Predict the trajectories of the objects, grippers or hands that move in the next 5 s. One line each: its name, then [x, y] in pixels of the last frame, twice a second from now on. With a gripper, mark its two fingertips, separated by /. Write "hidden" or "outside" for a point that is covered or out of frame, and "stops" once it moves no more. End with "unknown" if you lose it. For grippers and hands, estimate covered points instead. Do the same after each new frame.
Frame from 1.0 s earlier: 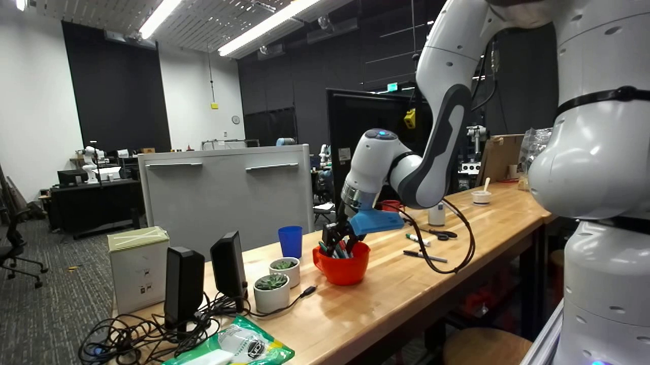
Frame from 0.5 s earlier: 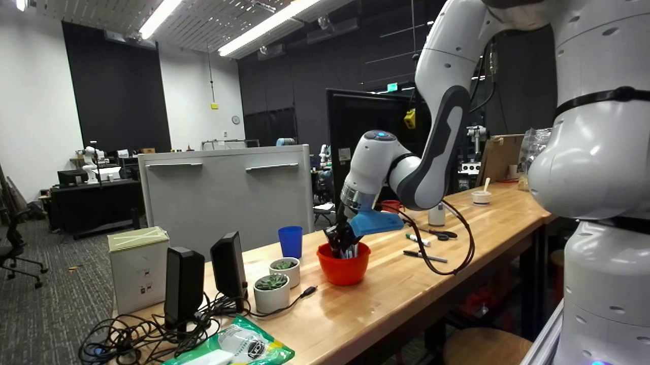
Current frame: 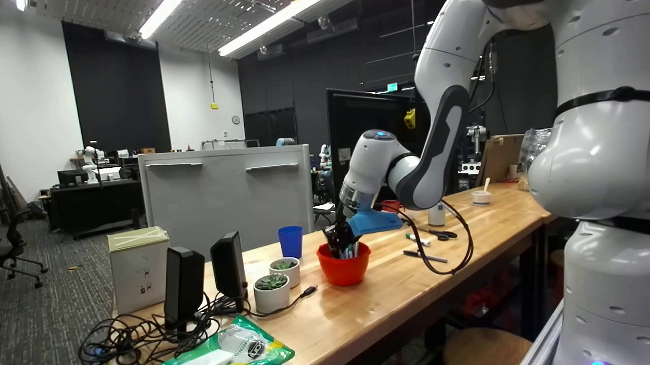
grey marker pen: [339, 258] [335, 250] [332, 230] [334, 214] [347, 198] [357, 194] [352, 203] [358, 212] [375, 223] [383, 239] [384, 249]
gripper: [337, 255]/[333, 256] [330, 243]/[326, 244] [324, 221]/[320, 221] [324, 202]/[320, 203] [343, 188]/[340, 189] [350, 190]/[347, 191] [341, 201]/[337, 202] [353, 208]/[350, 210] [369, 220]/[366, 221] [378, 239]/[375, 240] [379, 249]/[376, 251]

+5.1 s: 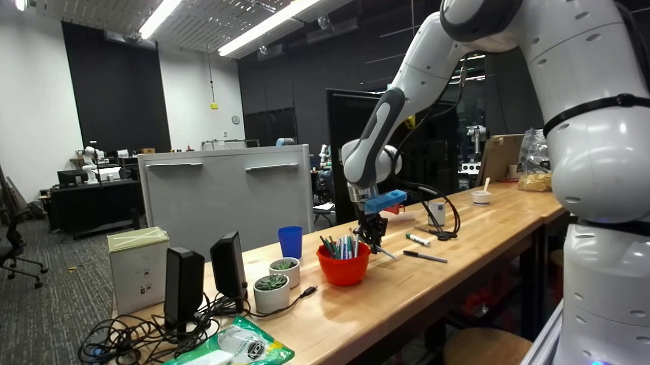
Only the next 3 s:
gripper: [378, 252]/[375, 253] [379, 254]/[373, 257] [379, 245]/[364, 253] [368, 215]/[349, 223] [368, 193]/[347, 199] [386, 181]/[365, 186] [403, 183]/[380, 187]

